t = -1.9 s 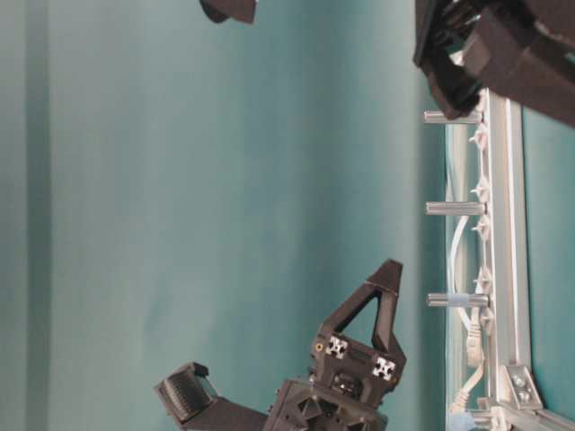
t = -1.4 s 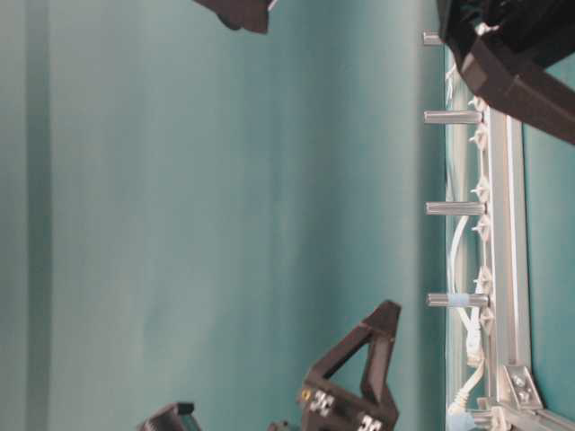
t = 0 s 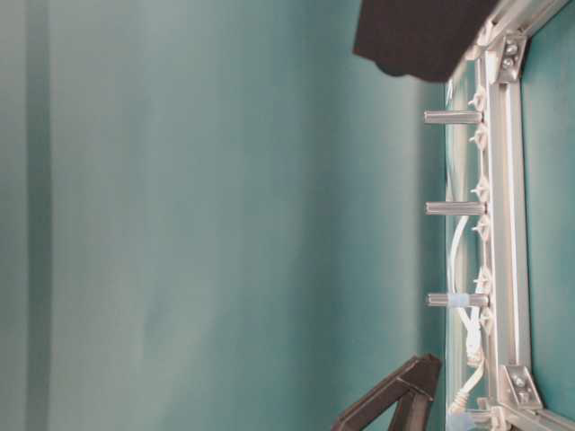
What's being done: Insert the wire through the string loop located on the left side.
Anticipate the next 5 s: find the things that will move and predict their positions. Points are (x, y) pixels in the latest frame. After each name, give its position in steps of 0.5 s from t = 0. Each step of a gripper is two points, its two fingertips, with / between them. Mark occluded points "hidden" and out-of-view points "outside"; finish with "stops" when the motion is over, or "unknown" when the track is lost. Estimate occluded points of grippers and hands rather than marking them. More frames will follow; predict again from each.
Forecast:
left gripper: (435, 357)/(423, 356) (428, 360)/(416, 359) (420, 362)/(410, 361) (423, 364)/(412, 363) (430, 367)/(416, 365) (435, 369)/(420, 367) (424, 394)/(410, 388) (413, 418)/(400, 410) (414, 429)/(403, 421) outside outside

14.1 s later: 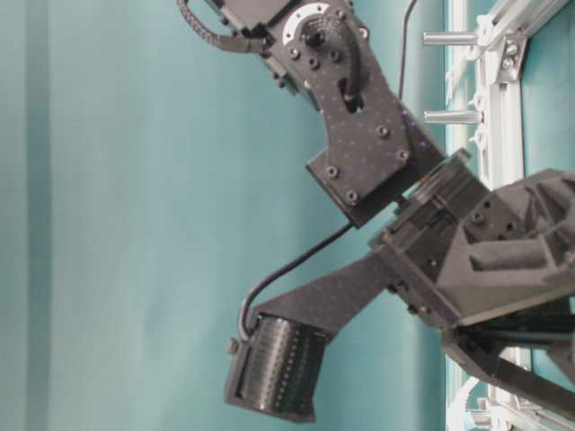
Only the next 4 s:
right gripper: outside outside outside outside outside outside outside (568, 347)/(499, 330) (539, 329)/(475, 313)

